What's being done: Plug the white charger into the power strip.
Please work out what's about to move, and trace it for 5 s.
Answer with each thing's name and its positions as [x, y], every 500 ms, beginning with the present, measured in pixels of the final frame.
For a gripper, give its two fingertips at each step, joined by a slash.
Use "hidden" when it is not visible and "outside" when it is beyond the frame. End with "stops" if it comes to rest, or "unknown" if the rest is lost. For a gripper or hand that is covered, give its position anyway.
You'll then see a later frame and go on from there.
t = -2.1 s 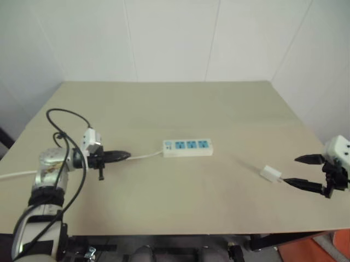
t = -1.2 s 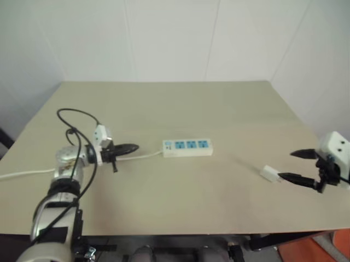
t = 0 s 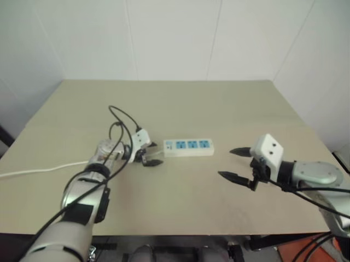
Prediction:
white power strip with blue sockets: [188, 148] [184, 142] [179, 150] [176, 166] [176, 166] [176, 166] [176, 166] [176, 166] [175, 166] [176, 165] [180, 170]
left gripper: [157, 145]/[164, 162] [161, 151]/[163, 154] [152, 153]/[154, 157] [147, 174]/[149, 180] [142, 167]/[145, 187] [144, 148]/[149, 166] [150, 156]/[156, 175] [153, 156]/[159, 174] [155, 157]/[160, 175] [156, 159]/[161, 176] [160, 163]/[163, 180]
right gripper: [229, 151]/[218, 172] [222, 154]/[211, 174] [217, 156]/[206, 176] [212, 157]/[202, 177] [211, 160]/[201, 180] [211, 160]/[200, 180] [213, 160]/[202, 180] [213, 160]/[202, 180] [213, 160]/[203, 180] [219, 160]/[208, 179] [241, 159]/[233, 177]

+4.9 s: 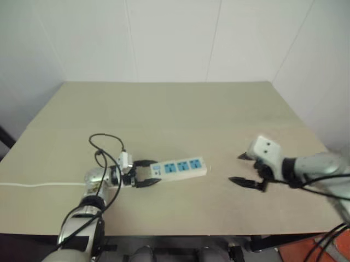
white power strip with blue sockets: [178, 169] [186, 175] [189, 178] [190, 179] [190, 179] [190, 181] [187, 182] stops
white charger: hidden [276, 177] [276, 177] [276, 177] [278, 177] [233, 149] [194, 147] [180, 161] [178, 167] [177, 170] [178, 171]
left gripper: [158, 162]/[162, 180] [165, 165]/[167, 184] [168, 166]/[169, 186] [169, 167]/[170, 187] [169, 168]/[170, 188] [169, 168]/[170, 189] [167, 170]/[167, 190] stops
right gripper: [237, 158]/[228, 179] [257, 162]/[251, 171] [263, 168]/[258, 174] [266, 172]/[261, 177] [268, 173]/[263, 177] [225, 142]/[221, 150] [188, 136]/[185, 144] [174, 151]/[173, 160] [173, 158]/[171, 168] [172, 162]/[171, 171] [173, 163]/[171, 172]

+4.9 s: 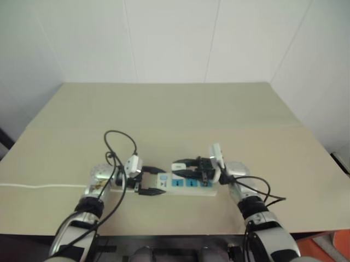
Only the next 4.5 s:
left gripper: [166, 172]/[166, 192] [166, 172]/[166, 192] [165, 173]/[166, 192] [164, 173]/[164, 193] [163, 174]/[164, 194] [162, 176]/[164, 195] [165, 174]/[165, 195] [161, 170]/[159, 192] [140, 170]/[139, 192] [124, 171]/[124, 193]
right gripper: [173, 162]/[172, 172] [171, 165]/[171, 174] [170, 166]/[170, 174] [170, 166]/[168, 176] [171, 167]/[168, 178] [170, 168]/[167, 182] [177, 166]/[175, 184] [194, 164]/[193, 187] [234, 162]/[233, 186] [267, 160]/[265, 186]

